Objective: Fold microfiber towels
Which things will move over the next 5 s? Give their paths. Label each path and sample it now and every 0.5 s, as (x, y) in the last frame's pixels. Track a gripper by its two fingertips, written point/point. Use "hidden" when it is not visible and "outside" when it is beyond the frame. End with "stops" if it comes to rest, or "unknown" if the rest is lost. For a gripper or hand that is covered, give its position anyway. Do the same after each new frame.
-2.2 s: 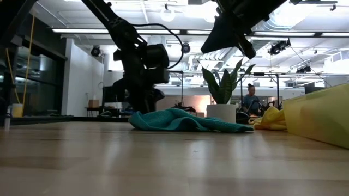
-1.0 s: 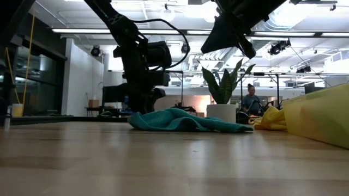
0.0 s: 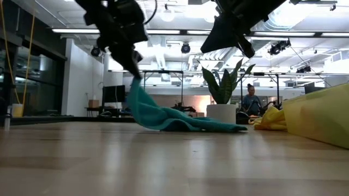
teal microfiber towel: (168, 116) (147, 103) (133, 107) (129, 107) (129, 107) (129, 106) (126, 104) (119, 99) (112, 94) (124, 95) (136, 96)
robot's left gripper: (139, 72)/(139, 72) (128, 46)/(128, 46) (126, 55)/(126, 55) (115, 57)/(115, 57) (112, 52)/(112, 52) (113, 51)/(113, 51) (113, 51)/(113, 51) (115, 47)/(115, 47) (115, 18)/(115, 18) (111, 9)/(111, 9) (94, 48)/(94, 48)
robot's right gripper: (201, 51)/(201, 52) (201, 50)/(201, 50) (201, 76)/(205, 87) (162, 114)/(168, 111) (162, 117)/(165, 112) (158, 127)/(163, 119) (159, 125)/(164, 116) (158, 120)/(165, 111) (146, 107)/(150, 106) (156, 85)/(156, 85) (195, 72)/(195, 72)

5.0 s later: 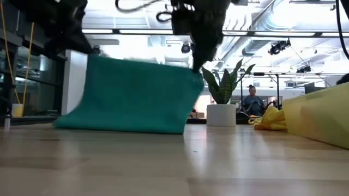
teal microfiber towel: (136, 96) (136, 113) (134, 119) (134, 119) (134, 119) (131, 115) (121, 97) (110, 79) (101, 73) (99, 88) (99, 106)
robot's left gripper: (94, 48)/(94, 48) (82, 84)/(82, 84) (83, 91)/(83, 91) (81, 92)/(81, 92) (82, 92)/(82, 92) (82, 92)/(82, 92) (83, 71)/(83, 71) (42, 5)/(42, 5) (27, 10)/(27, 10) outside outside
robot's right gripper: (195, 72)/(195, 72) (190, 99)/(190, 99) (181, 100)/(182, 102) (206, 107)/(210, 109) (192, 103)/(198, 102) (187, 113)/(192, 112) (188, 76)/(188, 76) (181, 34)/(181, 34) (189, 32)/(189, 32) (211, 39)/(211, 39) (192, 79)/(192, 79)

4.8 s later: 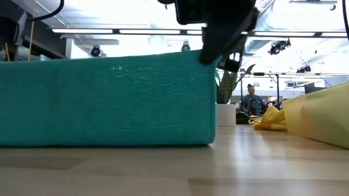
teal microfiber towel: (101, 101) (97, 114) (99, 118) (101, 122) (98, 125) (93, 128) (90, 130) stops
robot's left gripper: outside (15, 81)/(15, 81) (54, 90)/(54, 90) (48, 102)/(48, 102) (49, 104)/(49, 104) (41, 98)/(46, 99) (55, 70)/(59, 64) (75, 39)/(75, 28) (75, 40)/(75, 30) (56, 69)/(62, 63) (18, 99)/(18, 99)
robot's right gripper: (208, 68)/(208, 68) (183, 90)/(183, 90) (187, 104)/(187, 104) (184, 105)/(184, 105) (183, 105)/(183, 105) (177, 101)/(187, 106) (176, 96)/(187, 103) (174, 109)/(184, 115) (174, 116)/(184, 121) (217, 119)/(224, 123) (226, 92)/(234, 101)

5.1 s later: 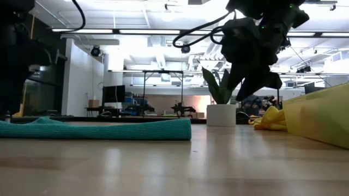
teal microfiber towel: (90, 130) (98, 130) (114, 130) (123, 130) (125, 130) (127, 130) (127, 130) (138, 129) (155, 126) (173, 124) (173, 122)
robot's left gripper: (11, 105)/(11, 105) (13, 127)/(13, 127) (56, 125)/(56, 125) (39, 105)/(39, 105) (34, 107)/(34, 107) (38, 113)/(38, 113) (39, 113)/(39, 113) (39, 113)/(39, 113) (39, 112)/(39, 112) (54, 90)/(54, 90) (63, 93)/(63, 93)
robot's right gripper: (228, 91)/(237, 101) (226, 88)/(234, 98) (222, 85)/(232, 96) (212, 108)/(228, 119) (195, 124)/(212, 131) (193, 122)/(212, 127) (205, 118)/(223, 122) (206, 135)/(225, 138) (213, 137)/(214, 137) (236, 115)/(236, 115) (208, 90)/(208, 90)

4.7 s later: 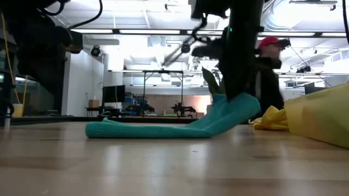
teal microfiber towel: (180, 122) (169, 121) (158, 120) (147, 119) (142, 121) (136, 124) (134, 125) (143, 125) (185, 124) (202, 122) (194, 123)
robot's left gripper: (58, 90)/(58, 90) (62, 103)/(62, 103) (68, 126)/(68, 126) (67, 125)/(67, 125) (72, 123)/(72, 123) (63, 120)/(63, 120) (83, 68)/(83, 68) (83, 71)/(83, 71) (87, 68)/(87, 68) (123, 97)/(123, 97) (167, 102)/(167, 102)
robot's right gripper: (231, 103)/(231, 103) (185, 77)/(185, 77) (155, 83)/(155, 83) (133, 101)/(133, 101) (122, 99)/(122, 99) (125, 90)/(138, 105) (167, 116)/(184, 124) (164, 132)/(178, 138) (216, 122)/(216, 122) (225, 117)/(225, 117) (223, 116)/(223, 116)

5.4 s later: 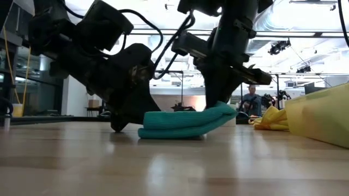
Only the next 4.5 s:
teal microfiber towel: (187, 123) (171, 123) (162, 126) (157, 125) (156, 123) (152, 122) (150, 122) stops
robot's left gripper: (164, 126)/(164, 126) (163, 129)/(163, 129) (154, 123)/(154, 123) (126, 119)/(126, 119) (138, 132)/(138, 132) (139, 133)/(139, 133) (129, 130)/(129, 130) (99, 109)/(99, 109) (92, 83)/(92, 83) (90, 82)/(90, 82)
robot's right gripper: (211, 113)/(211, 113) (178, 102)/(178, 102) (167, 116)/(167, 116) (165, 115)/(165, 115) (160, 111)/(160, 111) (148, 103)/(150, 104) (140, 97)/(161, 114) (151, 81)/(171, 97) (166, 106)/(167, 107) (141, 111)/(141, 111)

